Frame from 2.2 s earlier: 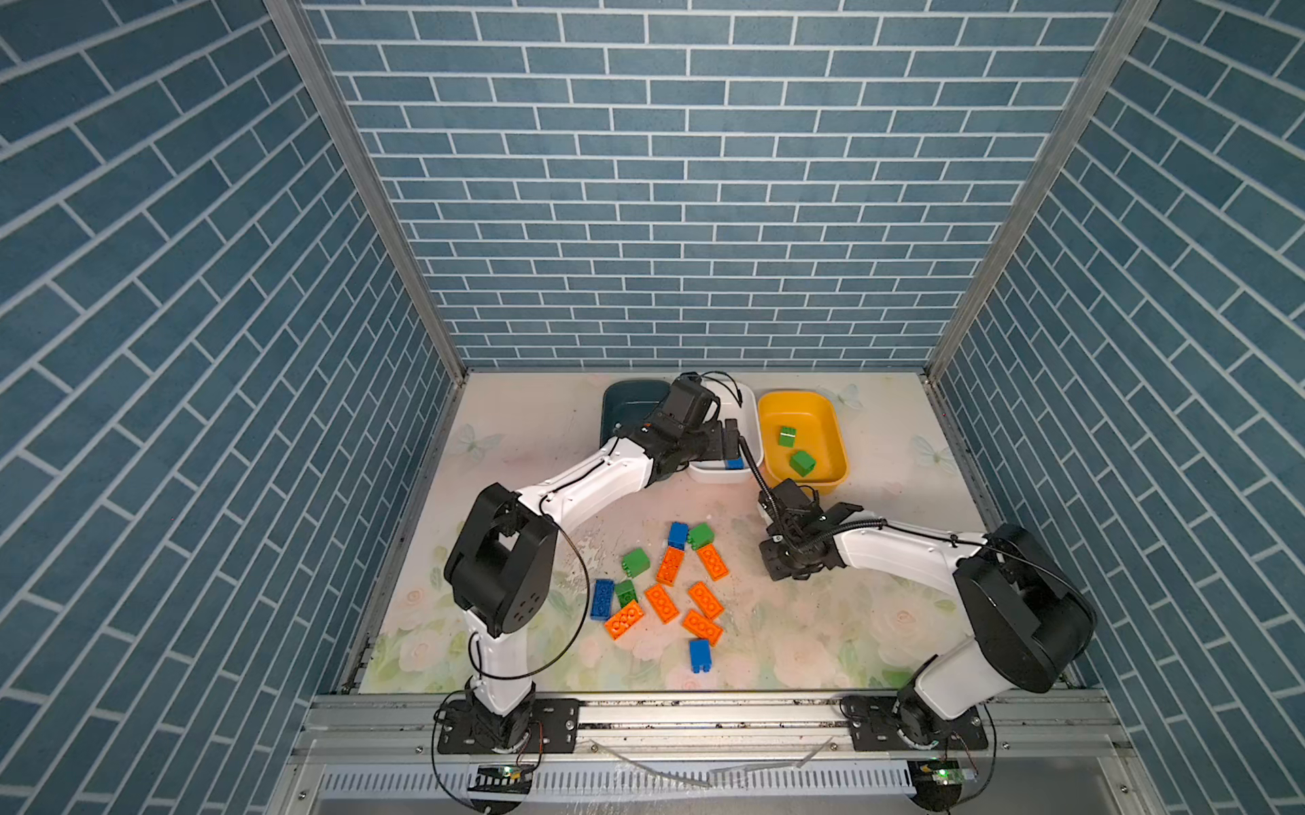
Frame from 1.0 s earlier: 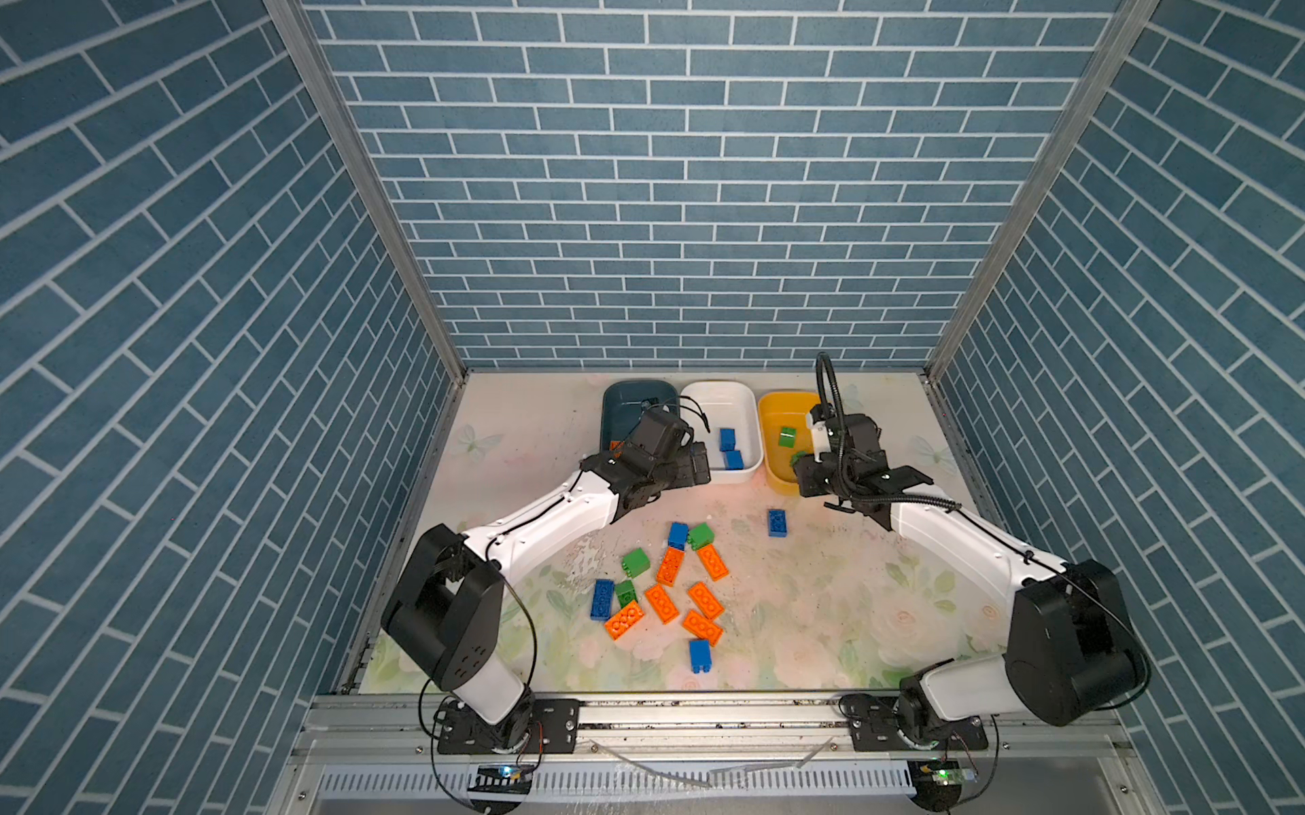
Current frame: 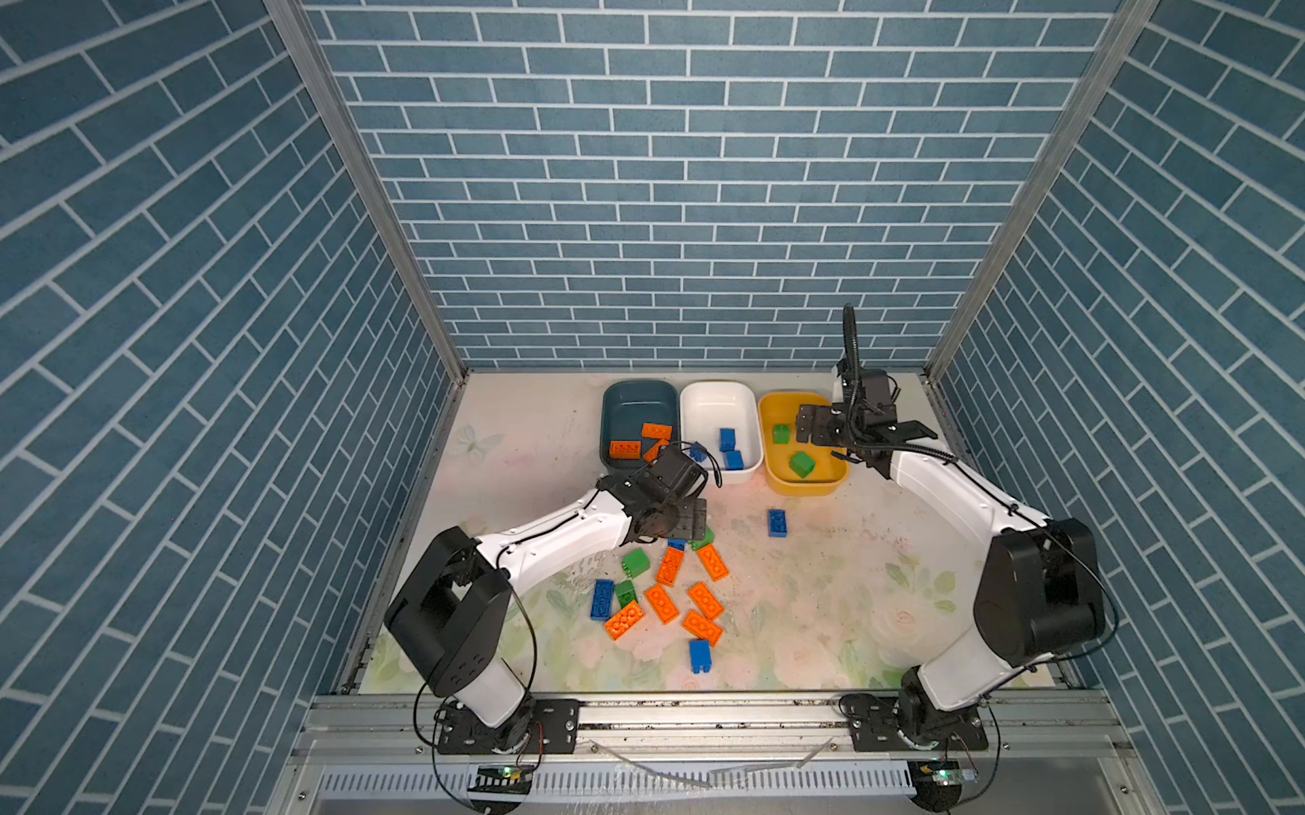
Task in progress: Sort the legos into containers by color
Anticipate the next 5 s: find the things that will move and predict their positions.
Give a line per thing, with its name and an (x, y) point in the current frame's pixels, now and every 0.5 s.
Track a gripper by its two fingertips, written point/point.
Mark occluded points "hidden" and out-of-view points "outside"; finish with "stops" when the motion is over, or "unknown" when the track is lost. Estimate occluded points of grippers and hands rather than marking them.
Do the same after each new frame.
long orange brick: (669, 566) (668, 567) (667, 568) hidden hidden hidden (639, 429) (624, 426) stops
robot's left gripper: (653, 518)/(698, 521) (661, 550)/(688, 556) (661, 565)/(681, 570) (665, 554)/(681, 558) (661, 475)/(677, 475) (643, 431)/(658, 429) (626, 422)/(663, 417) (620, 523)/(667, 517) (618, 569)/(663, 556) (614, 557)/(662, 542) (611, 555)/(660, 540)
robot's right gripper: (798, 418)/(847, 422) (827, 433)/(877, 446) (836, 430)/(886, 447) (841, 434)/(890, 453) (838, 431)/(887, 450) (828, 439)/(877, 454) (818, 449)/(865, 461) (798, 458)/(843, 466) (768, 473)/(810, 472) (691, 535)/(720, 513) (686, 546)/(707, 526)

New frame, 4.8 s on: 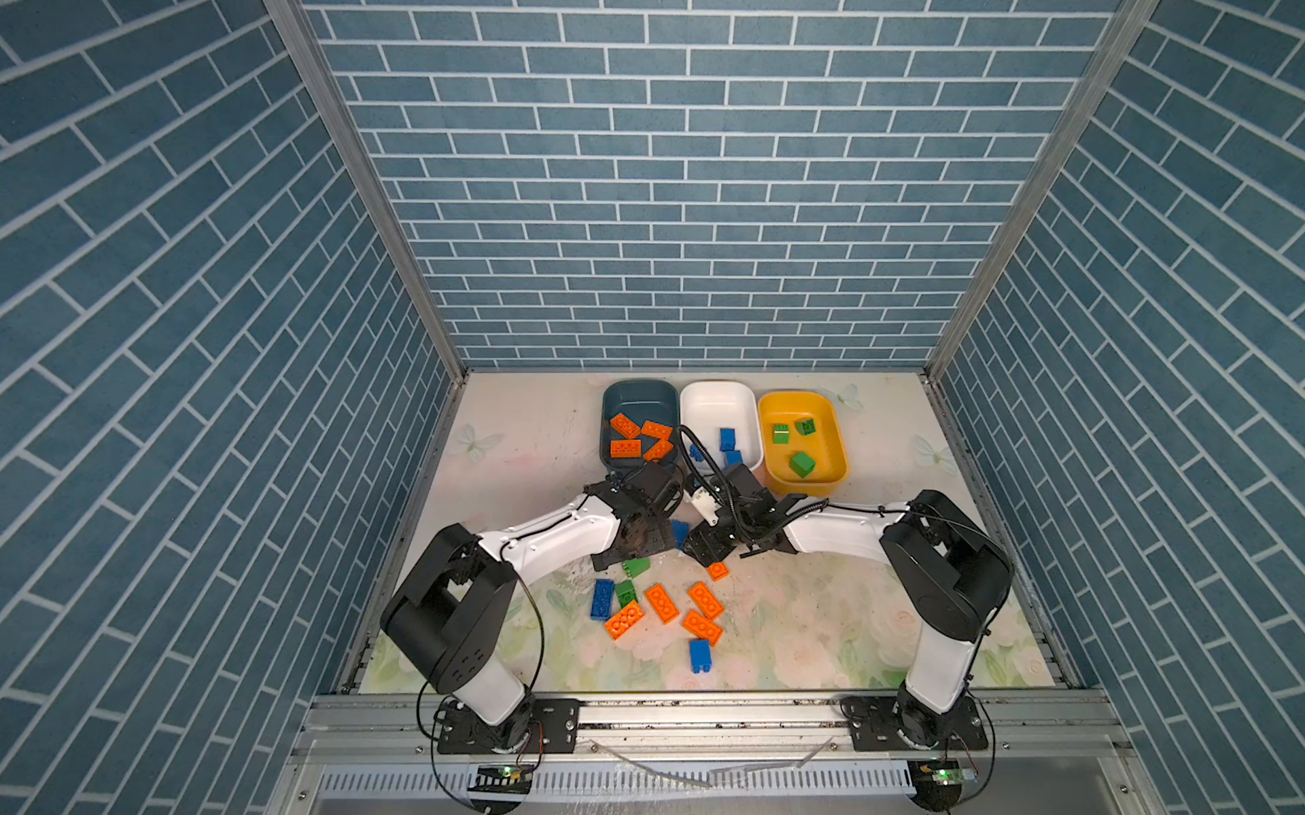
green square brick: hidden hidden (722, 505) (749, 489) (776, 472) stops
blue brick: (677, 534) (681, 530) (681, 530) (681, 530) (681, 530) (682, 529) (682, 528) (683, 528) hidden (712, 436) (710, 434)
robot's left gripper: (611, 555)/(660, 541) (611, 548)/(661, 536) (618, 533)/(670, 527) (636, 530)/(687, 528) (655, 529)/(704, 529) (661, 528)/(707, 528) (670, 532)/(699, 533) (676, 526)/(692, 527) (699, 435)/(715, 436) (703, 413)/(723, 414) (693, 431)/(736, 437)
robot's right gripper: (683, 549)/(709, 526) (692, 543)/(705, 528) (713, 516)/(729, 503) (788, 459)/(808, 456) (784, 454)/(831, 454) (792, 450)/(840, 452) stops

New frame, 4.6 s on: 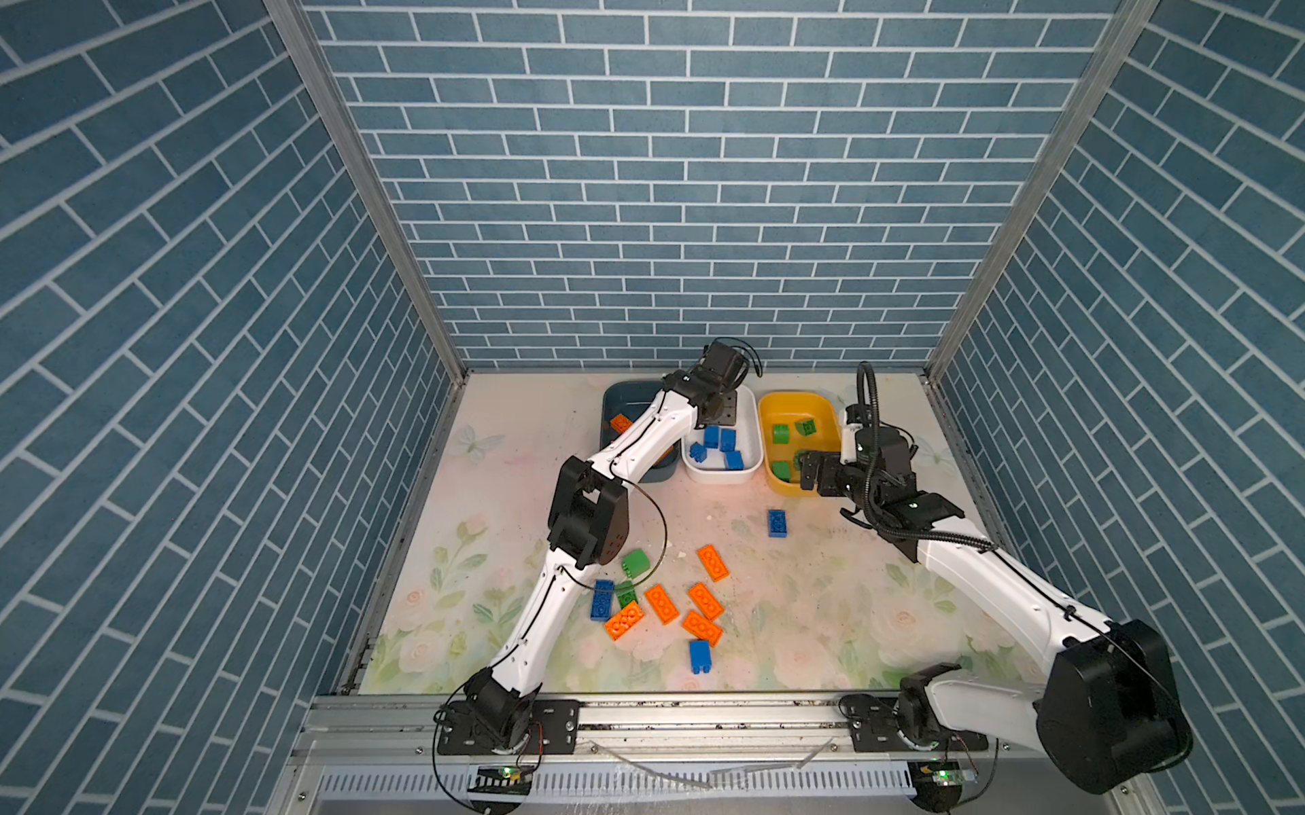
long orange brick: (712, 560) hidden hidden hidden hidden hidden hidden hidden (650, 416) stops
robot's left gripper: (700, 408)/(726, 409) (694, 439)/(740, 448) (695, 510)/(729, 540) (701, 545)/(727, 583) (704, 547)/(721, 579) (688, 520)/(709, 543) (651, 457)/(679, 463) (636, 408)/(664, 407) (630, 405)/(671, 403) (622, 475)/(672, 480) (631, 577)/(671, 596)
robot's right gripper: (801, 456)/(850, 457) (798, 458)/(847, 459) (799, 462)/(848, 462) (800, 462)/(849, 463) (800, 462)/(849, 463) (791, 466)/(838, 466) (781, 467)/(826, 465) (781, 468)/(826, 466) (781, 469)/(826, 467) (763, 468)/(806, 462) (746, 470)/(789, 461)

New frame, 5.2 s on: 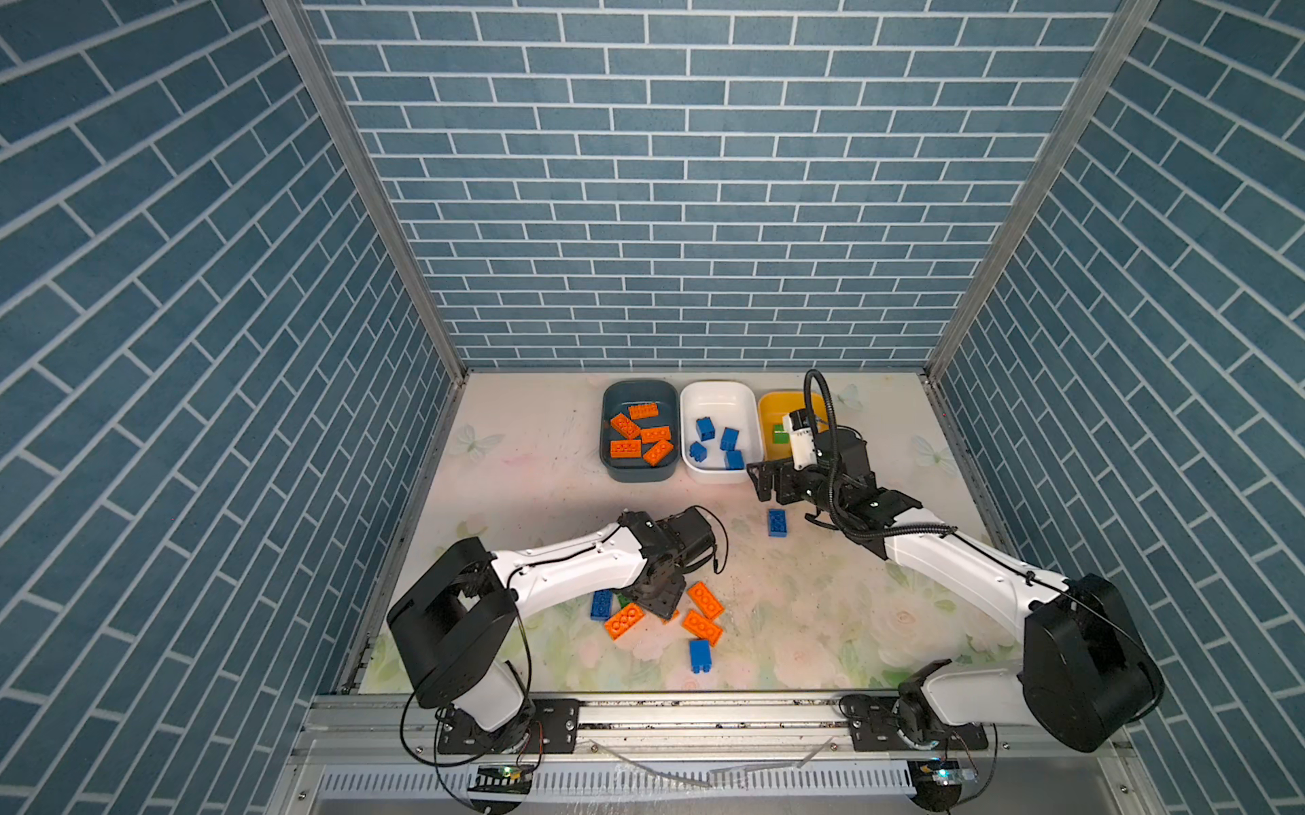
long orange brick: (624, 619) (622, 621) (636, 628) (642, 619) hidden hidden (661, 420) hidden hidden (661, 414) (661, 414)
robot's left gripper: (629, 587)/(663, 605) (616, 610)/(648, 627) (632, 623)/(648, 633) (645, 577)/(662, 585) (645, 470)/(663, 473) (633, 411)/(649, 411) (645, 406)/(661, 404) (633, 419)/(677, 412) (620, 431)/(667, 421) (613, 442)/(661, 432) (613, 444)/(661, 435)
robot's right gripper: (748, 467)/(792, 458) (747, 470)/(791, 462) (748, 470)/(792, 461) (754, 486)/(799, 478) (765, 509)/(811, 508) (764, 524)/(806, 525) (763, 525)/(805, 525) (766, 522)/(797, 522) (768, 522)/(786, 522) (760, 515)/(775, 513) (738, 470)/(752, 468)

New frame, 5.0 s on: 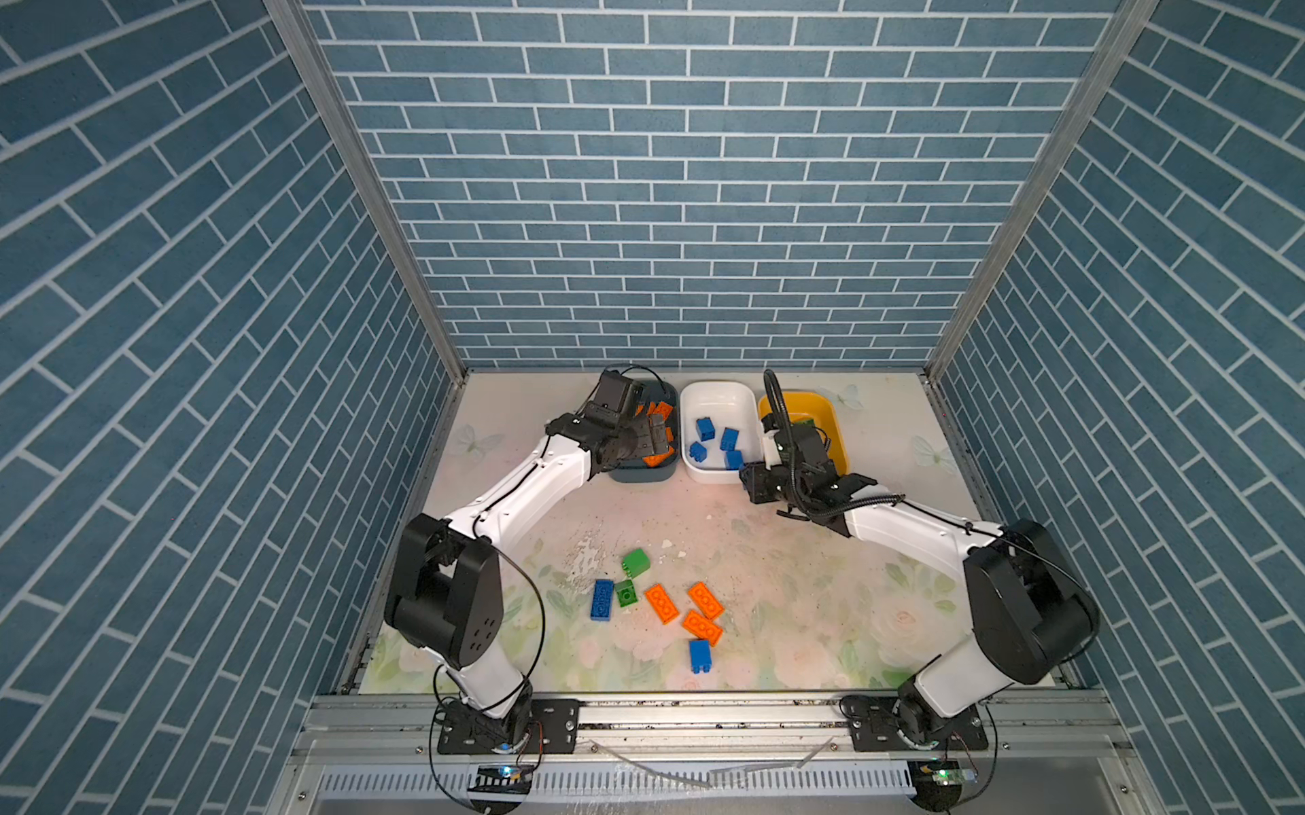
blue brick: (699, 656) (699, 656) (699, 656) (699, 656) (699, 656) (699, 656) (699, 656) (699, 656) (691, 667) (679, 683) (679, 683)
robot's left gripper: (613, 444)/(661, 434) (608, 457)/(657, 448) (609, 462)/(658, 453) (620, 477)/(671, 474) (625, 541)/(678, 551) (645, 598)/(683, 625) (648, 588)/(685, 622) (654, 589)/(688, 621) (646, 584)/(682, 618) (645, 589)/(678, 620) (652, 574)/(687, 600)
robot's right gripper: (740, 474)/(754, 472) (726, 432)/(740, 430) (731, 431)/(766, 423) (767, 470)/(816, 467) (780, 467)/(829, 470) (779, 473)/(828, 477) (782, 479)/(831, 482) stops

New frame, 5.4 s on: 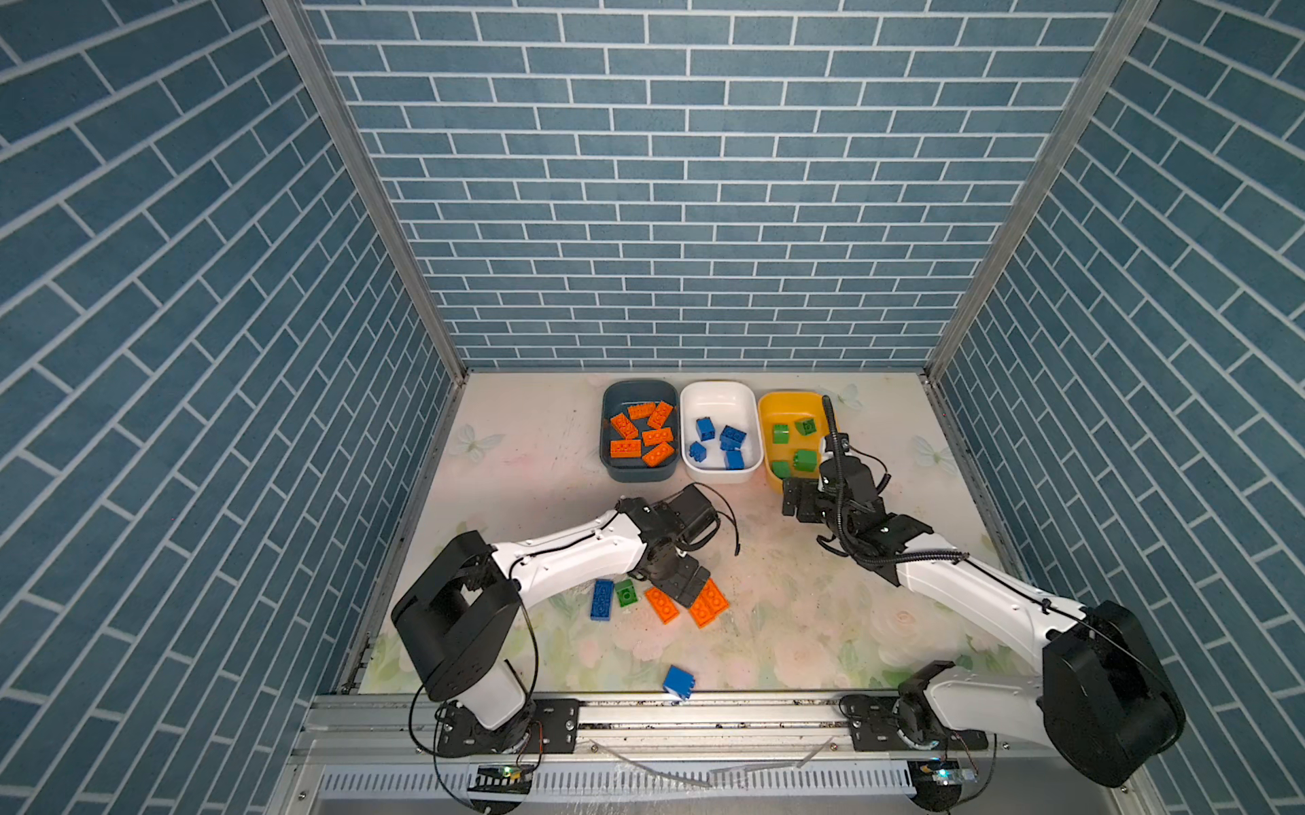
long orange brick: (661, 603) hidden hidden hidden hidden hidden (646, 432) stops
blue brick: (679, 683) (679, 683) (679, 683) (679, 683) (679, 683) (679, 683) (679, 683) (674, 686) (673, 692) (671, 671) (667, 633)
robot's left gripper: (648, 563)/(691, 592) (641, 587)/(679, 618) (650, 593)/(678, 619) (669, 530)/(699, 550) (636, 429)/(668, 431) (615, 428)/(662, 422) (558, 492)/(611, 478) (537, 520)/(590, 502) (536, 525)/(589, 507) stops
robot's right gripper: (785, 483)/(833, 485) (782, 487)/(830, 488) (783, 491)/(830, 491) (777, 494)/(824, 492) (745, 514)/(783, 499) (703, 635)/(714, 588) (680, 685)/(685, 631) (676, 697)/(678, 648) (678, 701)/(678, 668) (675, 678)/(676, 656) (681, 618)/(687, 590)

